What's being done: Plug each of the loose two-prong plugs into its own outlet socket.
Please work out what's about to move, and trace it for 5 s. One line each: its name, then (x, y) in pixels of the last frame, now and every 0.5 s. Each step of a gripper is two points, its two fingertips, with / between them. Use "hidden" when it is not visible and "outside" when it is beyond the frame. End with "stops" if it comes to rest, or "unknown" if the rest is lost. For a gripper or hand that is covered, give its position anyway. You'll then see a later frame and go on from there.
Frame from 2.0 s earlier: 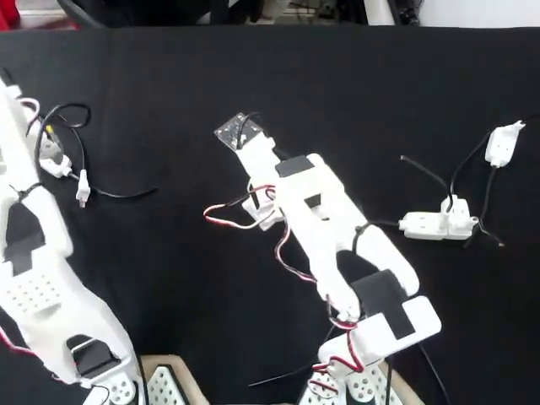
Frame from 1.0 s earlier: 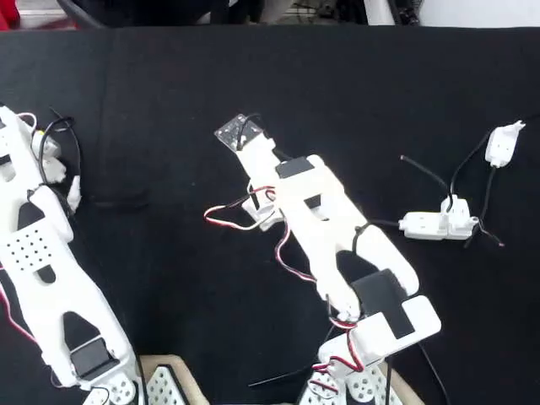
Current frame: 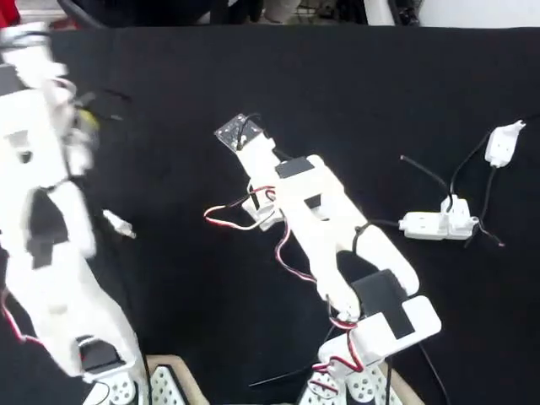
white outlet socket with black cord: (78, 154) (169, 250) hidden hidden (181, 320) stops
left gripper: (74, 132)/(89, 125) (182, 238)/(197, 241) (179, 309)/(194, 316) (132, 290)/(146, 290) (93, 276)/(107, 271) (87, 283)/(101, 279) (82, 289)/(95, 286) (69, 296)/(82, 293) (57, 302)/(70, 298) stops
right gripper: (267, 202)/(278, 194) (309, 182)/(322, 177) (319, 179)/(332, 175) (286, 187)/(300, 181) (248, 197)/(262, 188) (191, 210)/(206, 198) (133, 223)/(151, 208) (113, 229)/(129, 215) (116, 231)/(127, 220) (120, 229)/(128, 220) (147, 193)/(156, 185)

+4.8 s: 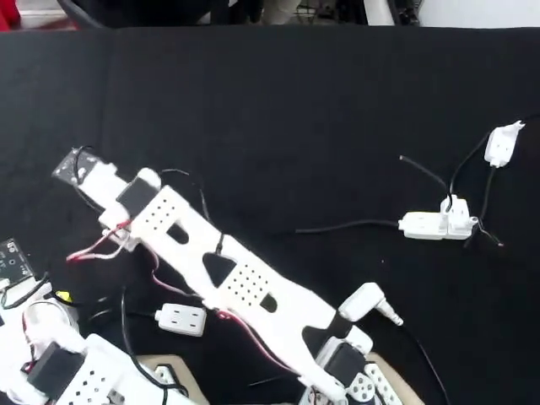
left gripper: (57, 302)/(70, 298) (56, 301)/(68, 296) (67, 294)/(80, 290) (106, 273)/(120, 283) (136, 255)/(152, 312) (162, 277)/(164, 331) (163, 289)/(164, 329) (164, 301)/(165, 328) (168, 303)/(169, 320) (183, 266)/(188, 281) (183, 245)/(191, 277)
right gripper: (123, 226)/(132, 218) (184, 143)/(193, 137) (256, 222)/(266, 215) (305, 267)/(314, 260) (309, 269)/(318, 262) stops

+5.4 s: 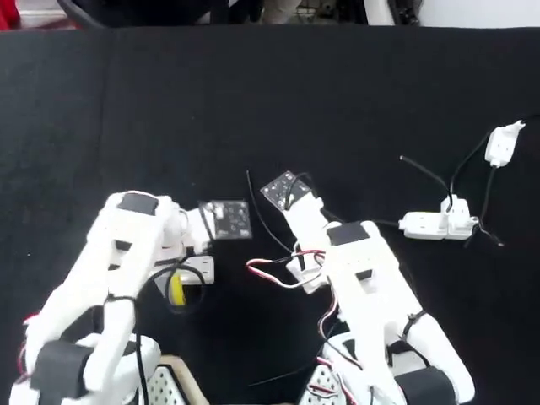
white two-prong plug with black cord: hidden hidden hidden hidden hidden (306, 279) hidden (234, 181) (220, 231) (225, 237) (242, 215)
left gripper: (172, 236)/(179, 305) (118, 226)/(175, 258) (91, 260)/(155, 286) (92, 261)/(156, 286) (94, 262)/(156, 286) (94, 263)/(156, 286) (111, 255)/(169, 279) (106, 230)/(151, 231) (126, 216)/(171, 222) (160, 212)/(194, 219) (203, 214)/(220, 219)
right gripper: (309, 269)/(318, 262) (307, 267)/(316, 260) (302, 270)/(311, 263) (300, 274)/(310, 266) (298, 277)/(308, 269) (296, 279)/(306, 271) (255, 209)/(265, 203) (224, 182)/(239, 176) (211, 232)/(229, 221) (215, 238)/(235, 227) (233, 214)/(254, 207)

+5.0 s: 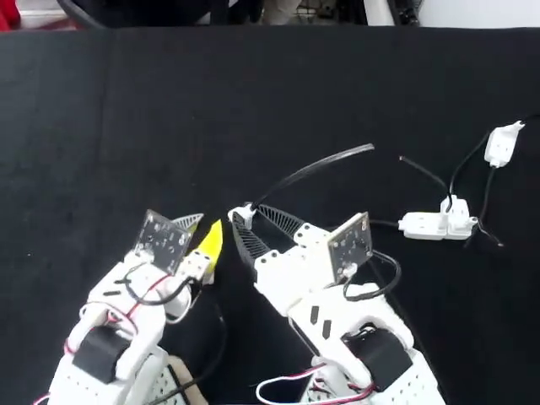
white two-prong plug with black cord: (242, 215) (232, 228) (231, 235) (232, 239) (228, 236) (227, 241) (227, 239) (228, 235) (218, 249) (208, 264) hidden
left gripper: (203, 214)/(220, 219) (206, 227)/(212, 232) (211, 233)/(222, 251) (209, 236)/(224, 255) (209, 239)/(223, 259) (203, 229)/(217, 251) (161, 225)/(189, 240) (110, 224)/(155, 228) (85, 224)/(136, 224) stops
right gripper: (233, 214)/(254, 207) (222, 226)/(241, 217) (217, 232)/(228, 222) (217, 237)/(230, 228) (214, 234)/(227, 225) (212, 237)/(226, 227) (215, 235)/(230, 226) (219, 233)/(235, 224) (210, 251)/(226, 241) (200, 270)/(214, 259) (196, 274)/(210, 264)

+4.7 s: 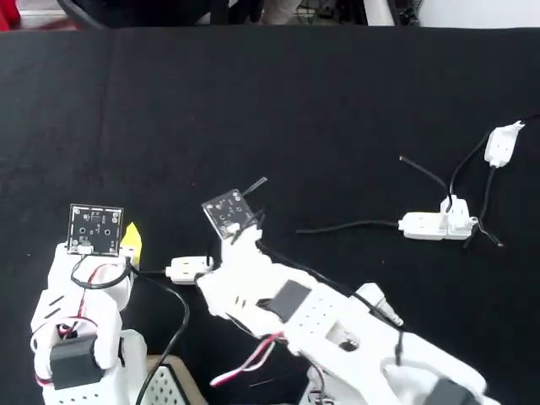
white outlet socket with black cord: (191, 270) (191, 270) (191, 270) (191, 267) (189, 240) stops
white two-prong plug with black cord: (206, 267) hidden hidden hidden hidden hidden hidden (232, 219) (227, 224) (223, 225) hidden
left gripper: (83, 224)/(132, 222) (83, 224)/(132, 222) (83, 224)/(132, 222) (83, 224)/(132, 222) (83, 224)/(132, 222) (130, 226)/(174, 237) (177, 229)/(215, 253) (199, 226)/(233, 252) (178, 212)/(215, 225) (142, 216)/(190, 223) (91, 230)/(145, 233)
right gripper: (197, 273)/(212, 262) (195, 274)/(208, 265) (194, 275)/(208, 266) (192, 272)/(206, 262) (213, 235)/(227, 225) (217, 226)/(233, 218) (221, 218)/(239, 210) (221, 216)/(242, 209) (216, 223)/(234, 216) (212, 227)/(227, 218) (203, 232)/(216, 222)

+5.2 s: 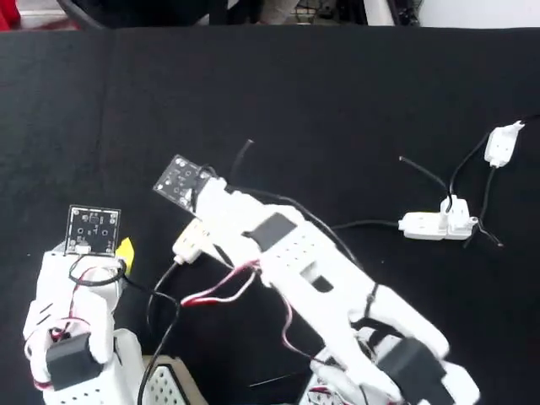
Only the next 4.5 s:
white outlet socket with black cord: (192, 240) (192, 240) (192, 240) (192, 241) (193, 243) (194, 245) (195, 247) (195, 248) (194, 250) (243, 219)
left gripper: (74, 236)/(128, 237) (74, 247)/(114, 248) (75, 252)/(109, 253) (76, 253)/(111, 254) (76, 253)/(111, 255) (76, 253)/(111, 255) (76, 253)/(111, 254) (76, 253)/(111, 254) (76, 253)/(111, 255) (82, 251)/(117, 254)
right gripper: (197, 231)/(210, 222) (196, 233)/(208, 224) (194, 236)/(207, 226) (192, 239)/(205, 230) (193, 240)/(206, 231) (196, 242)/(208, 233) (196, 245)/(208, 236) (195, 246)/(208, 237) (195, 246)/(208, 237) (251, 214)/(263, 205)

